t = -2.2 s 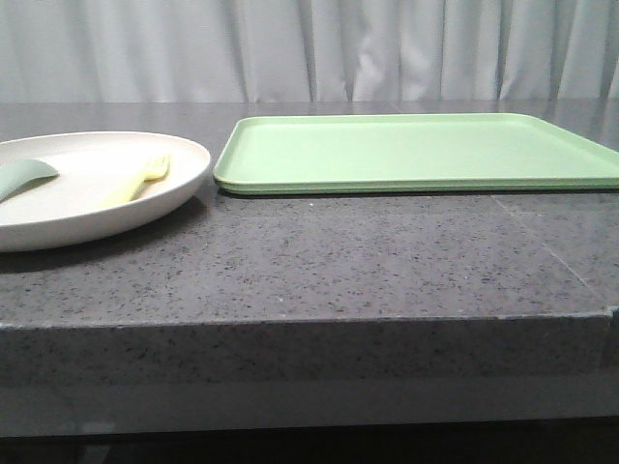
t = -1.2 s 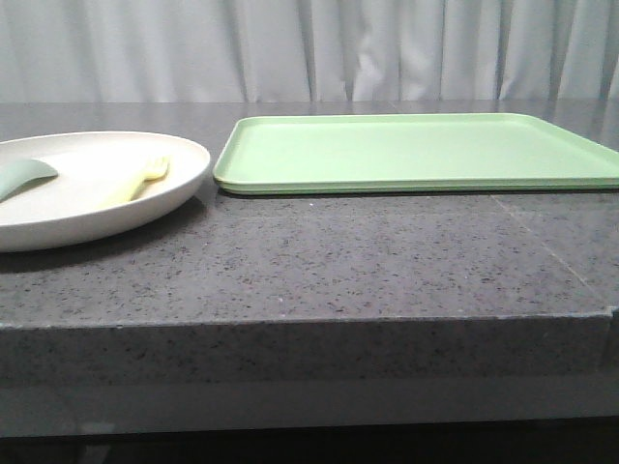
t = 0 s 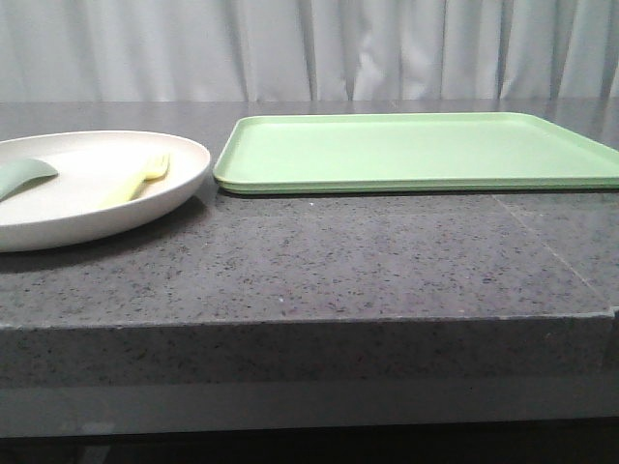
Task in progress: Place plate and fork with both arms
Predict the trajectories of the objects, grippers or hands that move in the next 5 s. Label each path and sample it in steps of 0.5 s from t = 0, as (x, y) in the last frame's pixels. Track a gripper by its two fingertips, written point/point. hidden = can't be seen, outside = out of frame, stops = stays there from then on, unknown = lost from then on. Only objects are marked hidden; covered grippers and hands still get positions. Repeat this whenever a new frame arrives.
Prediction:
white round plate: (85, 190) (85, 190) (85, 190) (85, 190) (85, 190) (85, 188) (96, 130) (214, 67) (357, 86) (432, 116) (415, 137)
yellow plastic fork: (135, 182) (135, 182) (135, 182) (135, 182) (135, 181) (134, 181) (150, 123) (287, 62) (418, 85) (481, 120) (461, 143)
grey-green spoon: (19, 178) (19, 178) (19, 178) (19, 178) (20, 177) (21, 175) (30, 118) (157, 63) (296, 84) (372, 113) (363, 131)
robot's left gripper: outside outside outside outside outside outside outside (78, 48)/(81, 46) (292, 96)/(294, 95) (309, 114)/(312, 112) (295, 122)/(309, 112)

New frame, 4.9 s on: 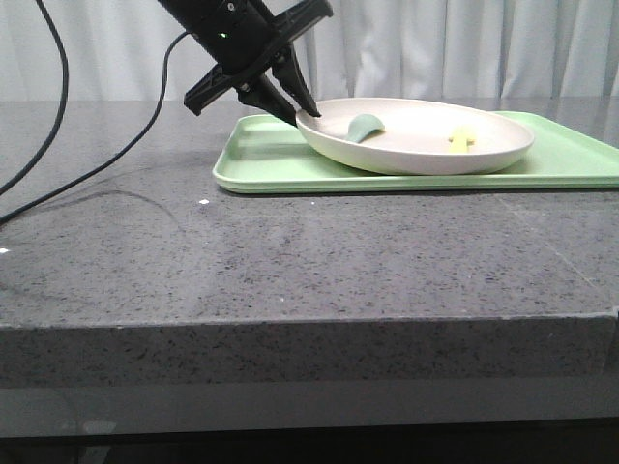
robot's left gripper: (299, 120)/(310, 112) (268, 99)/(286, 89) (195, 26)/(195, 26) (3, 40)/(3, 40) outside outside stops
robot's right gripper: outside outside outside outside outside outside (472, 46)/(541, 58) (435, 114)/(495, 124) (438, 133)/(482, 140) (446, 136)/(473, 140) (452, 141)/(463, 143)

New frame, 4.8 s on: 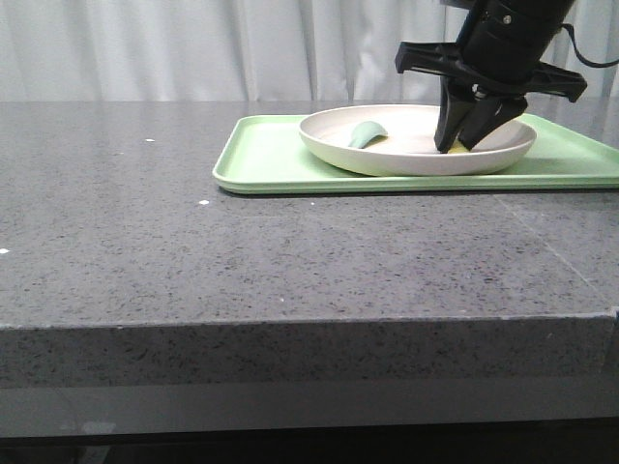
yellow plastic fork: (458, 139) (456, 134) (531, 96) (561, 115) (561, 147) (561, 154) stops
robot's right gripper: (449, 138)/(469, 142) (452, 134)/(461, 135) (513, 68)/(523, 70) (559, 132)/(569, 132) (550, 131)/(581, 132) outside outside outside outside stops

